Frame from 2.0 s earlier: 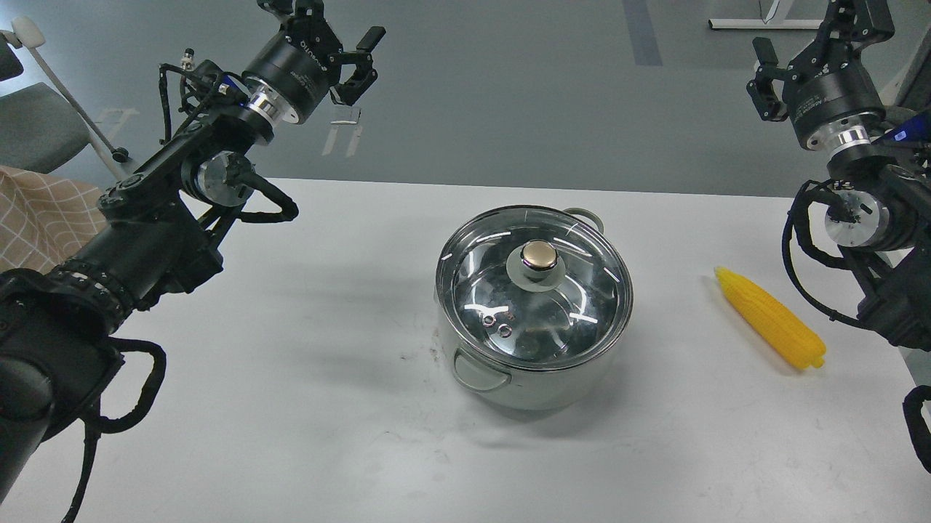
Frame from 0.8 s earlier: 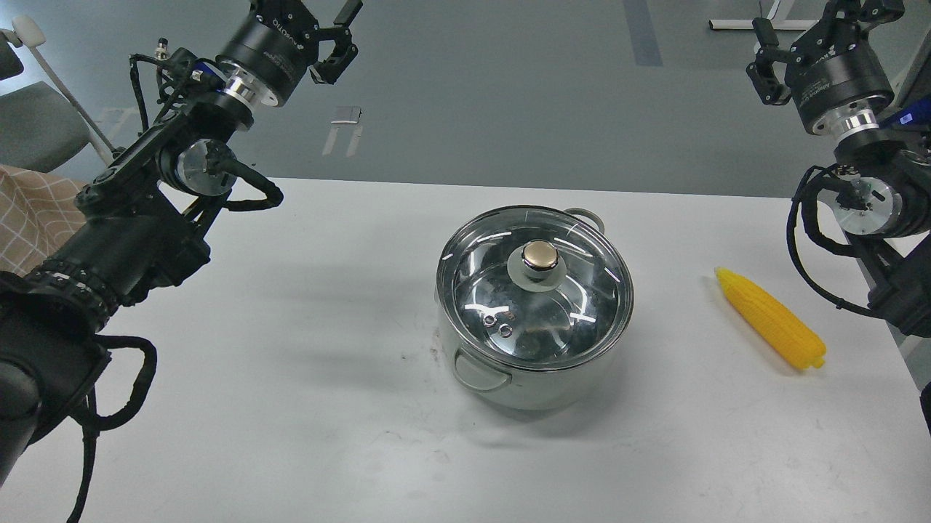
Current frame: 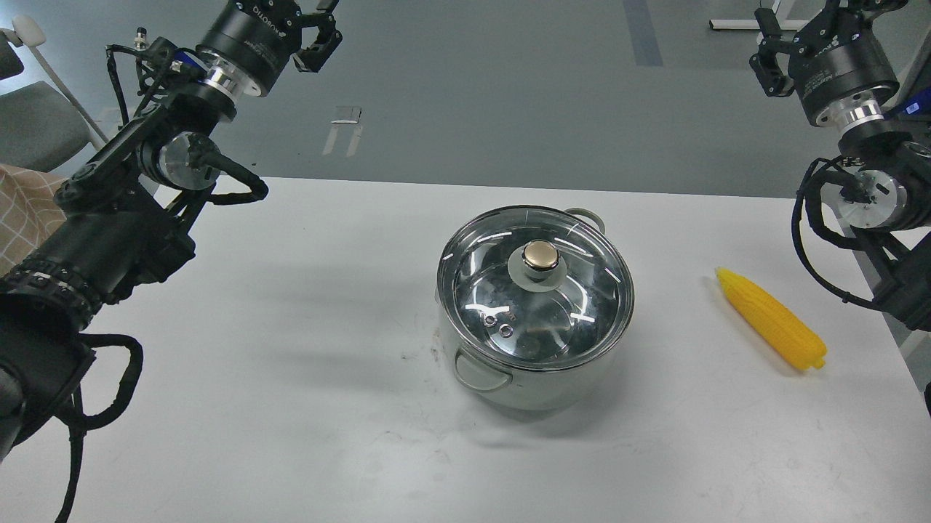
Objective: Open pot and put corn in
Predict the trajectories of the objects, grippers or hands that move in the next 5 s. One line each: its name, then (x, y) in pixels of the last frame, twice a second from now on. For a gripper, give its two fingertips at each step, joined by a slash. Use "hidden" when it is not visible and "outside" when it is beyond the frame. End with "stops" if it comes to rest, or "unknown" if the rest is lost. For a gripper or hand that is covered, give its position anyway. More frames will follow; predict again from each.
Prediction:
glass pot lid with gold knob: (534, 286) (534, 286) (534, 286) (534, 286) (534, 286) (534, 286) (534, 286) (532, 278) (529, 264) (501, 221) (396, 236)
robot's left gripper: outside outside outside outside (536, 143)/(502, 84) (539, 260)/(516, 196) (551, 285)/(527, 227) (549, 275)/(533, 239) (547, 266)/(540, 251) (513, 202)/(506, 184) (294, 136)/(281, 119)
robot's right gripper: outside/(760, 11) outside/(745, 32) outside/(768, 45) (825, 7)/(776, 70) (827, 12)/(779, 74) (826, 16)/(778, 77) (825, 20)/(778, 81) (823, 27)/(776, 87) (817, 37)/(772, 96) (816, 39)/(771, 98) (813, 43)/(769, 102)

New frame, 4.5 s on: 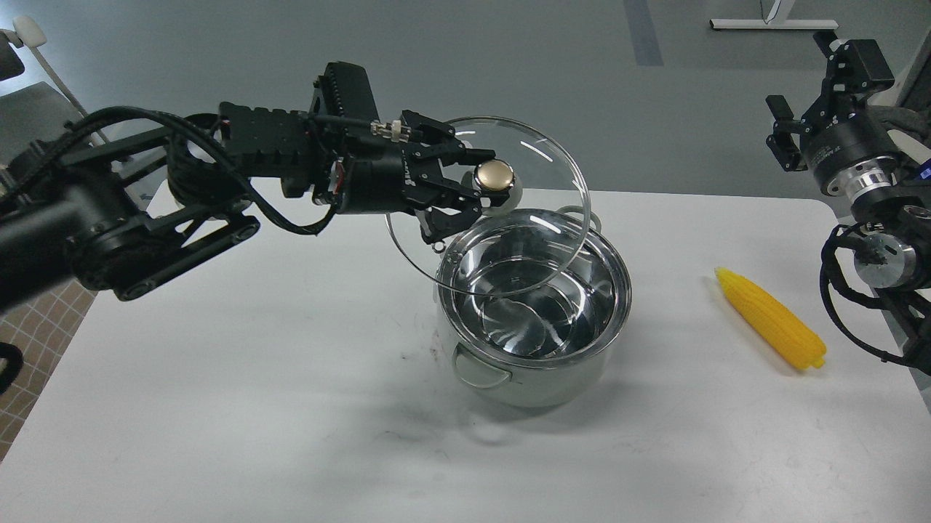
glass pot lid with gold knob: (489, 206) (387, 239) (285, 272) (208, 303) (217, 319) stops
robot's left gripper: (500, 190)/(493, 172) (284, 143)/(271, 126) (230, 241)/(216, 229) (212, 289)/(196, 276) (222, 313)/(181, 284) (196, 259)/(146, 233) outside outside outside outside outside
robot's right gripper: (816, 39)/(770, 98) (813, 44)/(768, 102) (808, 53)/(765, 110) (808, 54)/(764, 111) (807, 56)/(764, 113) (808, 53)/(765, 111) outside/(802, 57) (840, 140)/(887, 148) (810, 297)/(863, 282) (745, 322)/(784, 309) (761, 321)/(761, 321)

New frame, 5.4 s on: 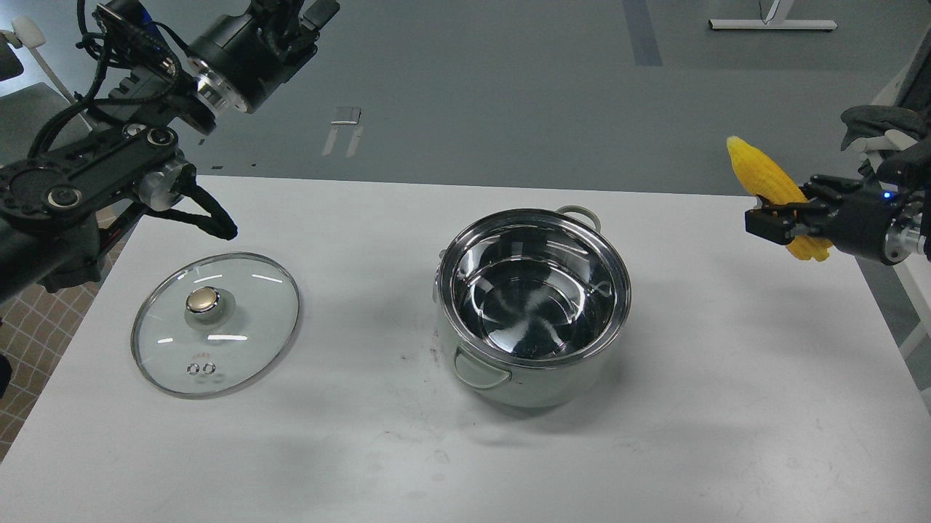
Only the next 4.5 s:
yellow corn cob: (778, 199) (584, 141) (547, 236) (539, 261) (533, 286) (530, 294) (527, 310) stops
robot's left gripper: outside/(332, 0) outside/(341, 3) outside/(354, 8) outside/(358, 9) outside/(358, 11) outside/(357, 12) outside/(356, 12) outside/(351, 13) outside/(342, 42) (337, 36)/(365, 95)
robot's right gripper: (752, 204)/(752, 204) (574, 151)/(574, 151) (535, 246)/(535, 246) (519, 280)/(519, 280) (526, 299)/(526, 299) (520, 317)/(526, 299) (517, 328)/(535, 282) (505, 162)/(543, 121) outside (725, 31)/(688, 88)

